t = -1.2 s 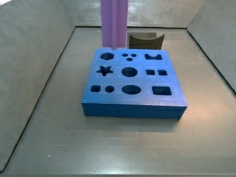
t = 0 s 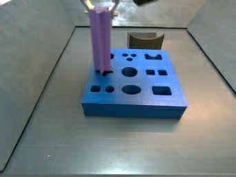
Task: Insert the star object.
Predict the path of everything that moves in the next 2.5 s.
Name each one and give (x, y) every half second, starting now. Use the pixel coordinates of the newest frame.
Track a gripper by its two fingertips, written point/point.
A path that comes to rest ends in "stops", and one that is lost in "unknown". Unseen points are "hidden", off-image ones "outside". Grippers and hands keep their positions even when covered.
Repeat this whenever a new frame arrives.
purple star peg: (101, 41) (103, 42) (103, 42) (99, 43) (97, 47) (95, 53)
blue block with shaped holes: (133, 84) (133, 84) (132, 84) (129, 85) (127, 86) (125, 88)
robot gripper: (91, 15)/(111, 16) (93, 17)/(113, 18) (92, 17)/(112, 18) (88, 18)/(108, 19) (87, 26)/(107, 27) (86, 37)/(104, 39)

